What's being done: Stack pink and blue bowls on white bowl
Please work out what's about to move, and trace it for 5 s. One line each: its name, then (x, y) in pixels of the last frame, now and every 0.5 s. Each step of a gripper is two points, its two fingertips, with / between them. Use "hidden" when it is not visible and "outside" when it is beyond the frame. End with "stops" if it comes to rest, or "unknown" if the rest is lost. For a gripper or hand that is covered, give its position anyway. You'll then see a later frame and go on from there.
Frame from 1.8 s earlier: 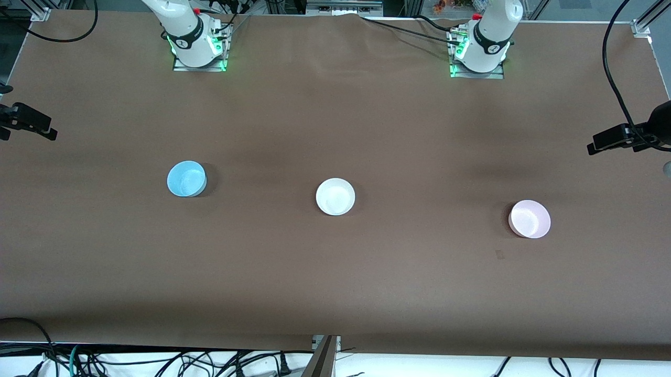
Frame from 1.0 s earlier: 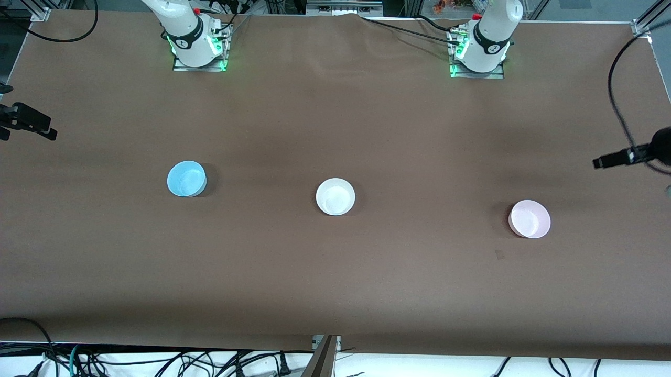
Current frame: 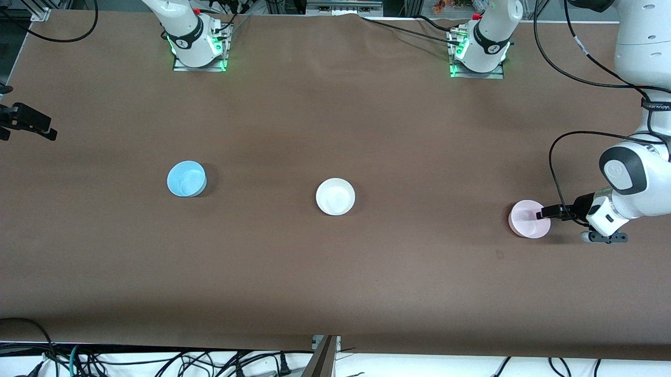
pink bowl: (529, 219) (529, 219) (522, 223) (492, 225) (416, 213) (352, 198) (338, 193) stops
robot's left gripper: (539, 217)/(563, 218) (539, 219)/(552, 220) (545, 221)/(545, 221) (507, 225)/(508, 225) (418, 212)/(419, 211) (368, 194)/(368, 194) (354, 188)/(355, 188) (353, 190)/(354, 189) (351, 189)/(352, 189) (351, 190)/(352, 189) (347, 194)/(359, 192)

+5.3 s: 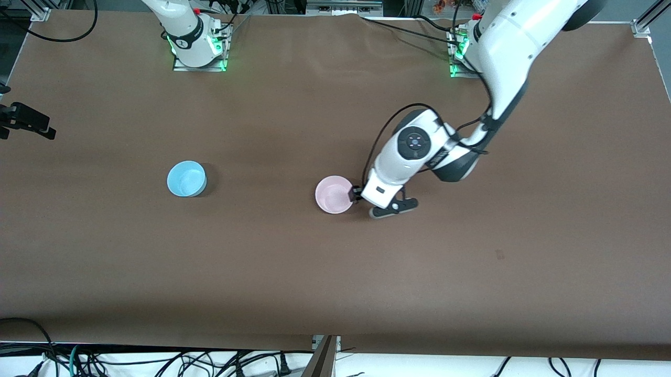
blue bowl: (187, 179) (187, 179) (187, 179) (187, 179) (187, 179) (187, 179) (187, 179) (187, 179) (187, 180) (189, 186) (196, 192)
robot's left gripper: (357, 200)/(380, 195) (453, 209)/(487, 203) (577, 195)/(614, 187) (604, 162)/(645, 153) (597, 157)/(638, 149) stops
robot's right gripper: (9, 135)/(52, 135) (49, 149)/(88, 148) (109, 206)/(142, 205) (138, 213)/(167, 213) (147, 200)/(175, 200) (155, 188)/(182, 188) (159, 184)/(186, 183) (156, 186)/(182, 184) (161, 188)/(177, 186) (169, 188)/(170, 188) (176, 194)/(177, 194)

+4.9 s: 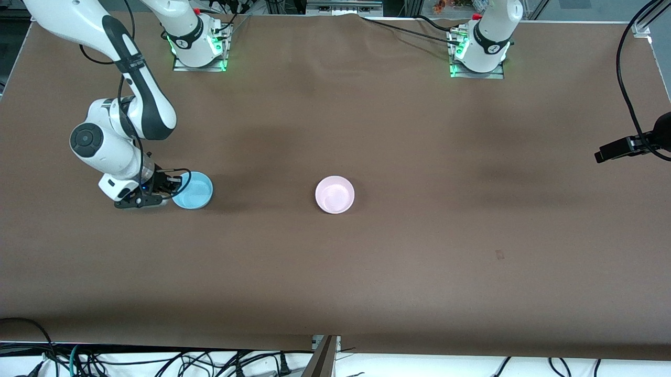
blue bowl: (192, 191) (228, 200) (288, 204) (321, 198) (332, 196) stops
robot's right gripper: (174, 193)/(174, 193) (206, 200)/(207, 200) (272, 200)/(273, 200) (300, 193)/(301, 193) (312, 191)/(313, 191) (317, 191)/(318, 192) (318, 192)/(321, 193) (309, 194)/(328, 201) (281, 191)/(304, 201) (178, 173)/(211, 186) (88, 140)/(127, 150)

